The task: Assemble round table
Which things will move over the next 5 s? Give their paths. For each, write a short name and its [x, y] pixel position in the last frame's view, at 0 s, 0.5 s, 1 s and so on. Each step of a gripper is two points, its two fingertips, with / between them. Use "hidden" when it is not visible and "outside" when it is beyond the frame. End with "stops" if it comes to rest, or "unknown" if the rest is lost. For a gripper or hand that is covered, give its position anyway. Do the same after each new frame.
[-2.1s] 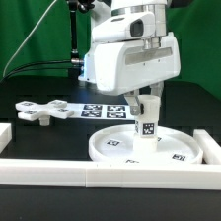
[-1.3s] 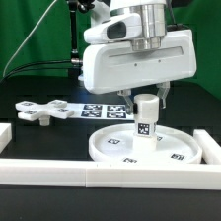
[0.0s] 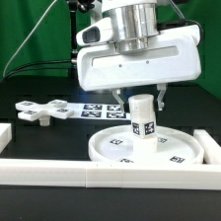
white round tabletop: [146, 149] [146, 149] [146, 149] [144, 149] stops
gripper: [131, 112]/[154, 110] [132, 112]/[154, 111] [133, 111]/[153, 111] [135, 109]/[170, 107] [134, 111]/[172, 105] [134, 113]/[168, 104] [137, 114]/[161, 104] [141, 114]/[155, 105] [143, 115]/[150, 106] [143, 114]/[149, 108] [140, 114]/[152, 108]

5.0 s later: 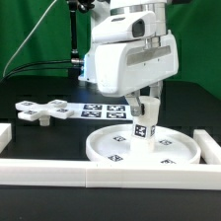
gripper: [140, 114]/[152, 108] [138, 114]/[155, 108] [135, 113]/[156, 109] [132, 113]/[156, 109] [131, 112]/[155, 110] [132, 111]/[155, 110] [140, 107]/[158, 108] [143, 107]/[157, 109] [143, 106]/[159, 110] [138, 107]/[165, 109] [134, 108]/[170, 105]

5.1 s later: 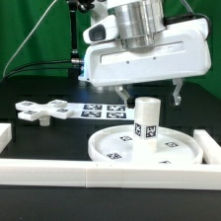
white cylindrical table leg: [147, 119] [147, 119] [146, 119] [144, 119] [133, 119] [128, 119] stops
white round tabletop: [145, 149] [145, 149] [145, 149] [144, 149] [132, 149] [127, 148] stops
gripper: [135, 107]/[172, 104] [133, 109]/[171, 102] [130, 113]/[160, 101] [134, 113]/[153, 100] [139, 113]/[142, 100] [140, 116]/[135, 102] [135, 120]/[134, 105] [130, 123]/[128, 108] [127, 124]/[126, 109] [126, 121]/[126, 112] [124, 121]/[130, 112]

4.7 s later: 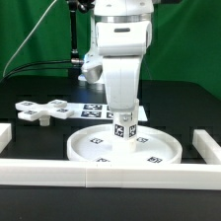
white cylindrical table leg: [126, 119] [128, 118] [131, 118] [141, 117] [145, 117] [147, 117] stops
white round tabletop: [124, 148] [126, 147] [131, 147] [141, 147] [146, 146] [146, 147] [146, 146] [145, 148] stops
gripper: [126, 121]/[127, 112] [123, 121]/[132, 112] [123, 120]/[139, 112] [128, 118]/[150, 112] [133, 116]/[157, 113] [136, 114]/[159, 116] [139, 114]/[159, 118] [144, 110]/[158, 118] [140, 91]/[164, 97] [135, 79]/[160, 83] [122, 75]/[148, 78]

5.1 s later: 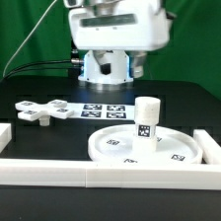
gripper: [110, 74]/[135, 77] [102, 78]/[132, 78] [97, 85]/[133, 82] [77, 91]/[107, 85] [39, 96]/[68, 91] [23, 96]/[54, 94] [19, 100]/[50, 97] [27, 103]/[57, 98] [23, 107]/[53, 105] [26, 108]/[57, 105] [28, 109]/[58, 106]

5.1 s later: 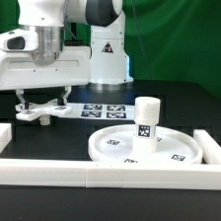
white cross-shaped table base: [44, 110] [45, 111] [45, 111] [46, 110] [61, 105] [94, 95] [132, 85] [147, 68] [156, 75] [153, 80] [152, 83]
gripper: [28, 109]/[57, 106] [27, 110]/[57, 107] [28, 112]/[58, 109] [34, 113]/[54, 110] [42, 111]/[62, 109] [84, 92]/[106, 91] [120, 85]/[144, 84] [135, 68]/[159, 67] [143, 74]/[167, 73] [139, 82]/[163, 81] [135, 90]/[158, 89]

